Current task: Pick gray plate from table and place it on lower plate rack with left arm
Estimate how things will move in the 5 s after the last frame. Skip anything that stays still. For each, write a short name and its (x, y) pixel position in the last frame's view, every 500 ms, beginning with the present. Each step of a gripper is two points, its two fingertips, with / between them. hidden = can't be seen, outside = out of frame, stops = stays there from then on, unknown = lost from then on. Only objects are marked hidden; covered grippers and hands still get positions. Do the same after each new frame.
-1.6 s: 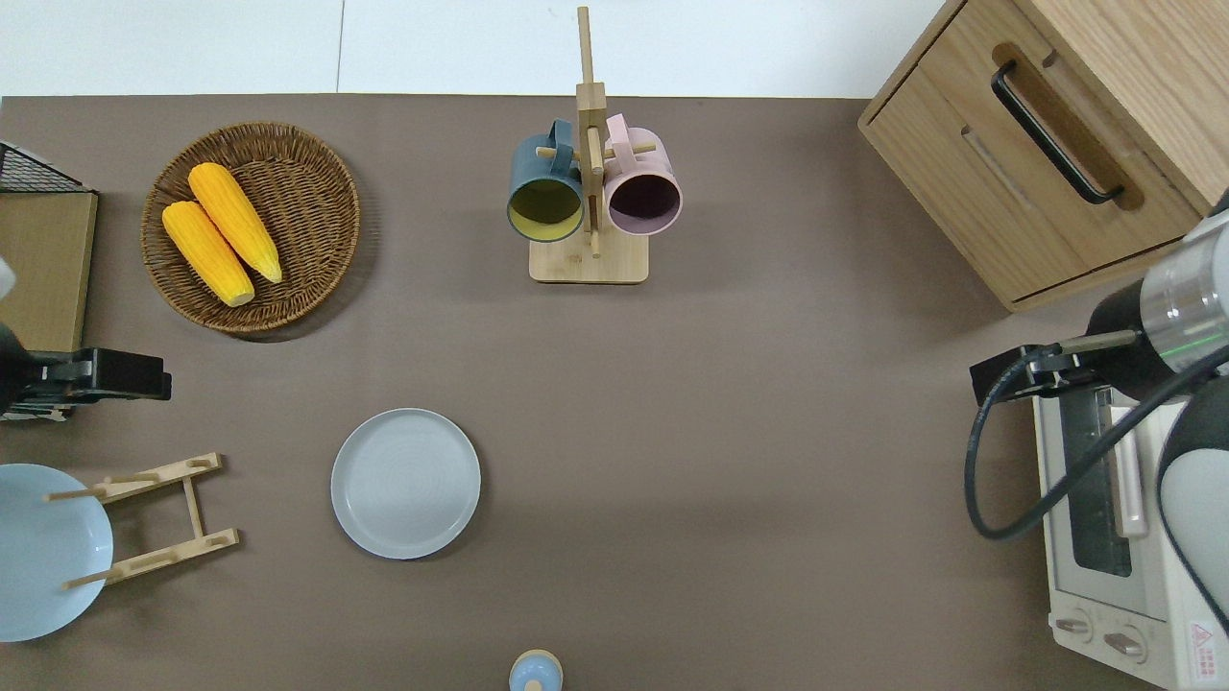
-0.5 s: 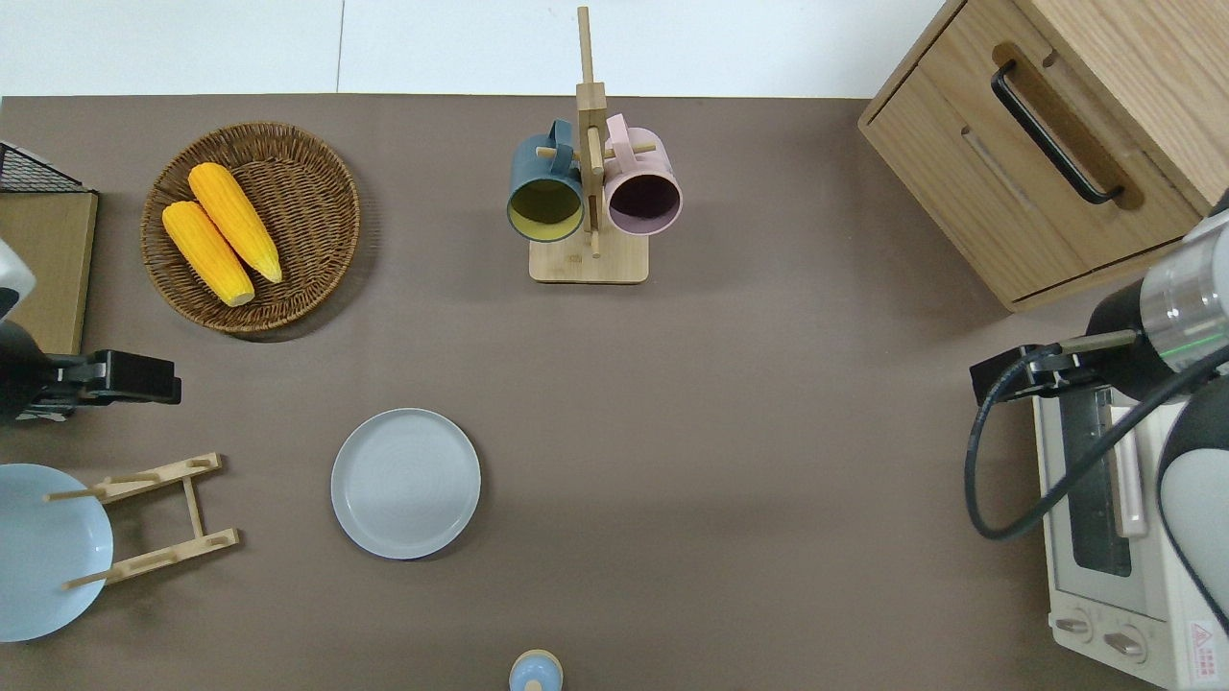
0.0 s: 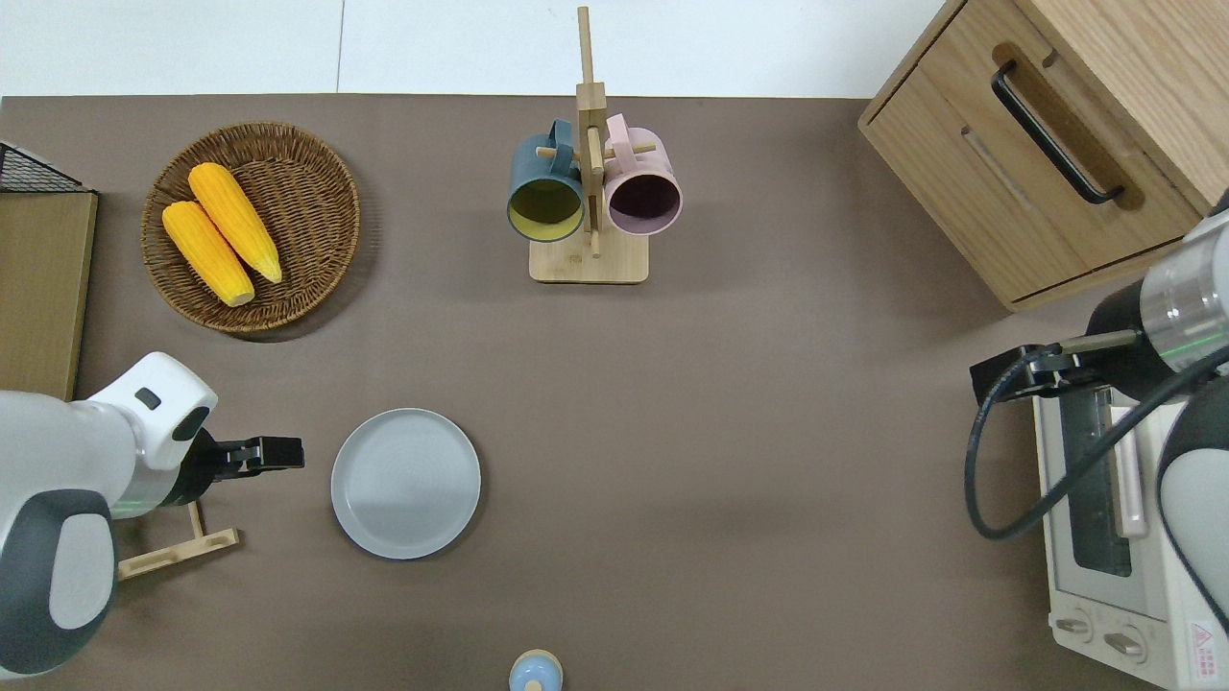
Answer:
gray plate: (405, 484) (405, 484) (405, 484) (406, 483) (411, 478) (411, 478) (412, 474) (410, 468) (405, 464) (307, 473) (209, 482)
robot's left gripper: (299, 460)/(222, 474) (346, 481)/(277, 497) (366, 480)/(300, 497) (357, 484)/(331, 492) (348, 487)/(345, 488) (348, 487)/(345, 488) (346, 483)/(343, 484) (336, 480)/(334, 481) (315, 479)/(312, 479) (225, 469)/(221, 470) (115, 492)/(111, 493)

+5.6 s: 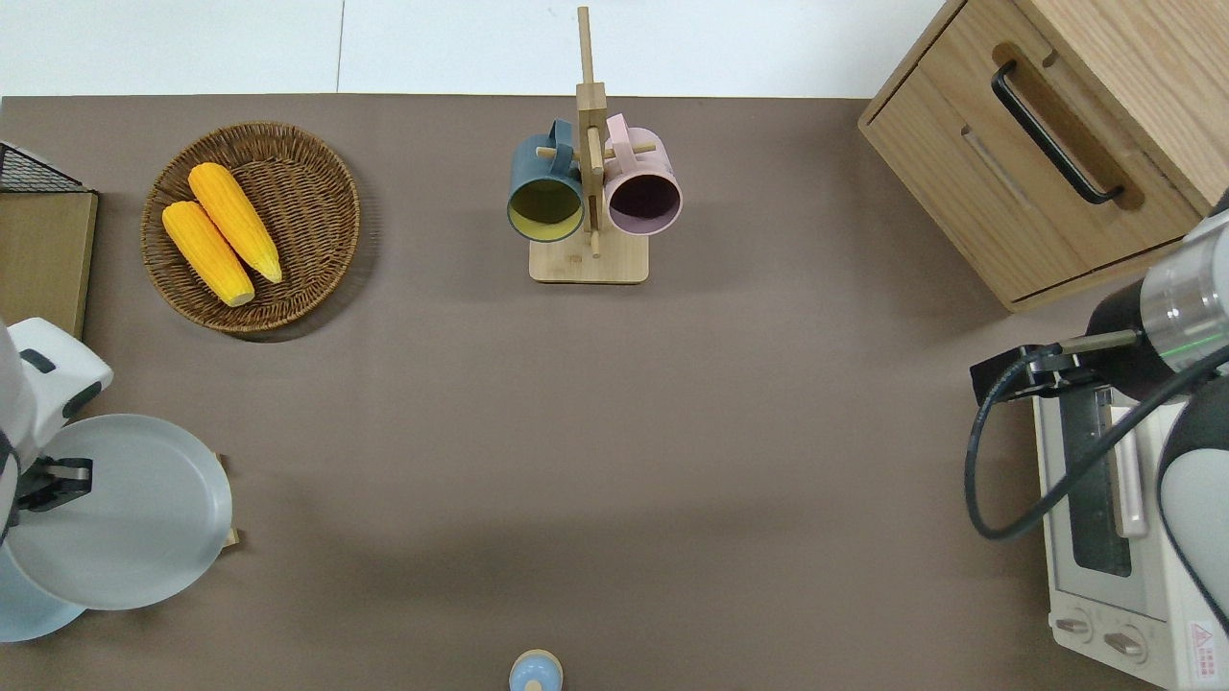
gray plate: (119, 511) (93, 518) (68, 525) (81, 524) (116, 517) (134, 514) stops
robot's left gripper: (8, 518)/(4, 519) outside outside outside (43, 535)/(39, 536) (67, 532)/(50, 536) (109, 518)/(11, 539) (119, 477)/outside (212, 434)/(103, 451) (255, 408)/(155, 421) (214, 376)/(107, 387)

